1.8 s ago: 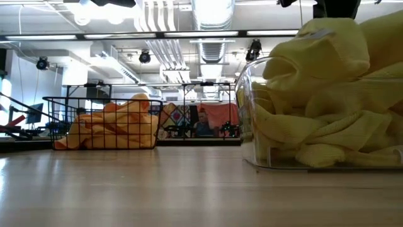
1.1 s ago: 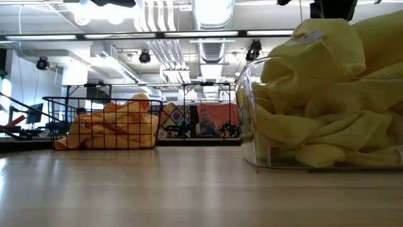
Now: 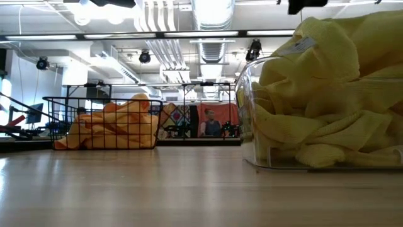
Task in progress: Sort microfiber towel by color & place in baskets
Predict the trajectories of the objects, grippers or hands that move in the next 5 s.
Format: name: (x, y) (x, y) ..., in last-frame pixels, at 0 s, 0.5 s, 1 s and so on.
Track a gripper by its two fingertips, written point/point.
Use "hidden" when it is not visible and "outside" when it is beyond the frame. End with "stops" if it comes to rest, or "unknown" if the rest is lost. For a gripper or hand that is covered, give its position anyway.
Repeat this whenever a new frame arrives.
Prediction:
yellow microfiber towel: (341, 59) (342, 69) (344, 77) (344, 75) (344, 73) (344, 74) (342, 77) stops
robot's left gripper: (131, 5)/outside (131, 5)/outside (131, 6)/outside (142, 3)/outside (175, 17)/(162, 7) (174, 17)/(163, 8) outside outside outside outside outside
robot's right gripper: outside/(293, 13) (305, 82)/(305, 82) (295, 123)/(295, 123) (293, 91)/(292, 91) (313, 27)/(313, 27) (380, 27)/(380, 27) (356, 82)/(356, 82) (345, 47)/(345, 47) (301, 23)/(301, 23) (312, 20)/(312, 20) (306, 20)/(306, 20)

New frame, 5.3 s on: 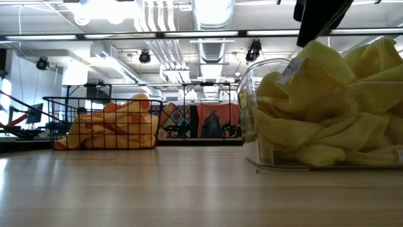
yellow microfiber towel: (340, 78) (340, 78) (340, 78) (340, 78) (341, 81) (342, 84) (342, 86) (342, 82) stops
robot's left gripper: outside outside outside outside outside outside outside outside outside outside (86, 22)/(83, 19)
robot's right gripper: (301, 42)/(301, 42) (279, 51)/(279, 51) (294, 55)/(294, 55) (294, 58)/(294, 58) (310, 12)/(310, 12) (292, 84)/(292, 84) (290, 104)/(290, 104) (234, 2)/(234, 2) outside outside (298, 1)/(298, 1)

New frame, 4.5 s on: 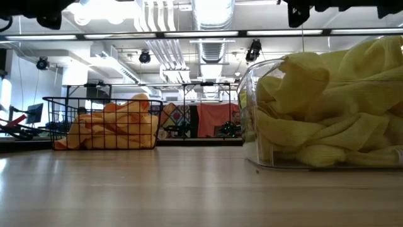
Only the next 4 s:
robot's left gripper: outside (86, 22)/(83, 19) (88, 44)/(85, 40) (93, 55)/(92, 52) (93, 51)/(91, 48) stops
robot's right gripper: outside (298, 1)/(298, 1) (325, 9)/(325, 9) (325, 31)/(325, 31) (325, 41)/(325, 41) stops

